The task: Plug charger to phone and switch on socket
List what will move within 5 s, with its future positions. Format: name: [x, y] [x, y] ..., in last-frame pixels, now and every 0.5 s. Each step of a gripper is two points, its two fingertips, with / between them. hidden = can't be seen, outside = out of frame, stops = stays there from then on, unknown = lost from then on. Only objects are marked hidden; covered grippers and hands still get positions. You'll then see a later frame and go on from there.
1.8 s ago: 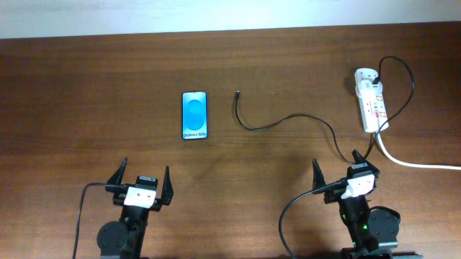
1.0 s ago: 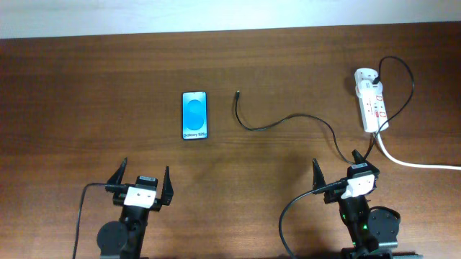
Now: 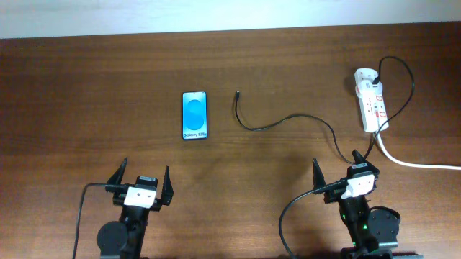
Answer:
robot's left gripper: [126, 161]/[166, 168] [126, 161]/[166, 168] [118, 156]/[160, 160] [112, 140]/[155, 142] [119, 99]/[160, 104] [128, 100]/[167, 102] [133, 83]/[173, 79] [167, 86]/[203, 86] [178, 108]/[209, 108] stops

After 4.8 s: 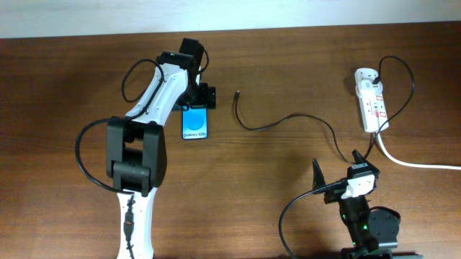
blue-screen Galaxy phone: [194, 115] [194, 116] [194, 116] [194, 116] [192, 106] [192, 99] [192, 97] [184, 101] [181, 101] stops
robot's left gripper: [179, 110]/[210, 108] [179, 114]/[209, 112] [183, 116]/[206, 115] [183, 115]/[206, 114] [182, 108]/[206, 106] [183, 100]/[204, 88] [186, 106]/[201, 86] [171, 110]/[185, 90] [170, 111]/[184, 90] [173, 111]/[187, 92] [169, 112]/[184, 93]
robot's right gripper: [315, 160]/[352, 151] [315, 160]/[352, 151] [315, 160]/[352, 151] [315, 160]/[352, 151] [315, 160]/[352, 151] [313, 160]/[350, 150] [292, 139]/[319, 121] [284, 101]/[308, 98] [298, 97]/[328, 100] [336, 92]/[368, 102] [340, 95]/[375, 103]

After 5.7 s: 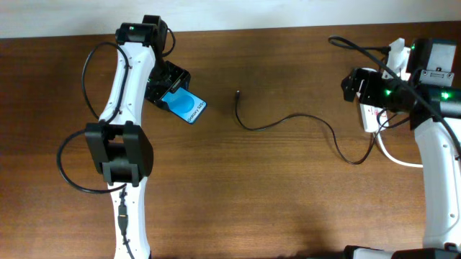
blue-screen Galaxy phone: [181, 103] [181, 101] [181, 102] [180, 102] [180, 102] [181, 102] [196, 97] [213, 95] [221, 97] [227, 96] [228, 96]
robot's left gripper: [170, 110]/[185, 91] [169, 108]/[185, 89] [168, 109]/[184, 90] [168, 109]/[183, 90] [167, 108]/[183, 90] [170, 108]/[186, 89] [186, 107]/[200, 86] [210, 106]/[219, 82] [215, 109]/[224, 85] [225, 107]/[234, 82] [227, 107]/[236, 82]
robot's right gripper: [344, 83]/[379, 91] [365, 89]/[401, 99] [358, 92]/[391, 100] [312, 85]/[339, 92] [338, 89]/[371, 91] [337, 91]/[366, 97] [297, 85]/[319, 94] [256, 84]/[274, 93] [234, 92]/[254, 100] [236, 91]/[250, 98] [234, 92]/[243, 96]

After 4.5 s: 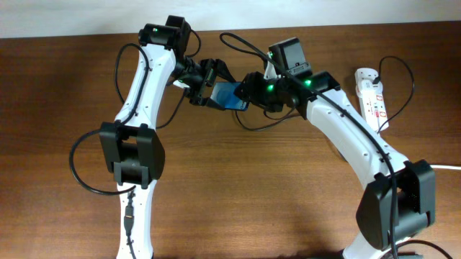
blue-screen Galaxy phone: [227, 96] [228, 96] [230, 95] [237, 95] [263, 77] [264, 49] [249, 29] [245, 20] [236, 20] [213, 35] [189, 50]
robot's left gripper: [225, 107]/[234, 82] [227, 107]/[236, 82] [227, 106]/[236, 82] [227, 111]/[239, 78] [229, 88]/[246, 59] [244, 54]/[246, 35] [239, 49]/[246, 24] [239, 20]/[241, 5] [237, 11]/[237, 10] [223, 23]/[223, 23] [186, 36]/[186, 36]
robot's right gripper: [236, 91]/[250, 98] [234, 92]/[243, 96] [236, 95]/[237, 95] [242, 93]/[243, 93] [273, 79]/[273, 79] [285, 29]/[285, 29] [253, 44]/[253, 44] [249, 28]/[249, 29] [242, 27]/[242, 28] [252, 25]/[268, 52] [254, 76]/[269, 84]

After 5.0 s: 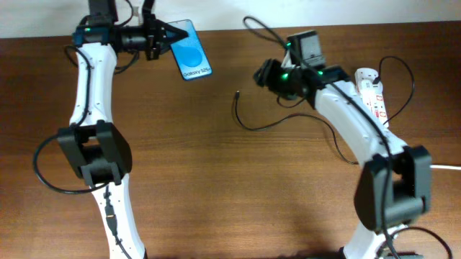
blue-screen Galaxy phone: [189, 50] [186, 60] [184, 67] [190, 62] [192, 59] [191, 58] [191, 58] [194, 64] [203, 80] [213, 96] [216, 110]
black charger cable: [328, 125] [328, 125] [328, 125] [330, 127] [318, 124] [307, 121] [305, 120] [305, 122] [305, 127] [305, 131] [306, 136]
robot's left gripper: [186, 36]/[186, 36] [178, 48]/[179, 47] [180, 54]/[180, 53] [190, 51]/[190, 51] [192, 42]/[192, 41] [192, 41]/[192, 40] [192, 41]/[192, 40] [191, 41]/[191, 41] [192, 41]/[192, 41] [201, 54]/[202, 54] [225, 99]/[225, 99]
robot's right gripper: [254, 76]/[269, 84] [230, 98]/[240, 103] [232, 98]/[237, 100] [253, 101]/[253, 101] [216, 110]/[216, 110] [203, 106]/[203, 106] [202, 103]/[202, 103] [202, 100]/[202, 100] [202, 98]/[203, 98] [226, 86]/[239, 93] [257, 102]/[280, 109]

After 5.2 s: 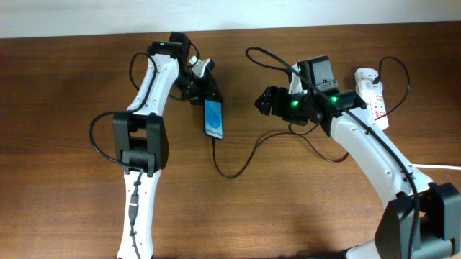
robot's left gripper: [216, 102]/[222, 100] [180, 93]/[201, 89] [119, 53]/[153, 44] stops
robot's right gripper: [257, 103]/[280, 110] [264, 104]/[293, 109] [379, 97]/[411, 116] [414, 94]/[440, 114] [381, 96]/[408, 109] [380, 95]/[408, 106] [377, 98]/[404, 110] [379, 94]/[405, 108] [377, 96]/[404, 109] [395, 88]/[423, 105] [367, 102]/[407, 108]

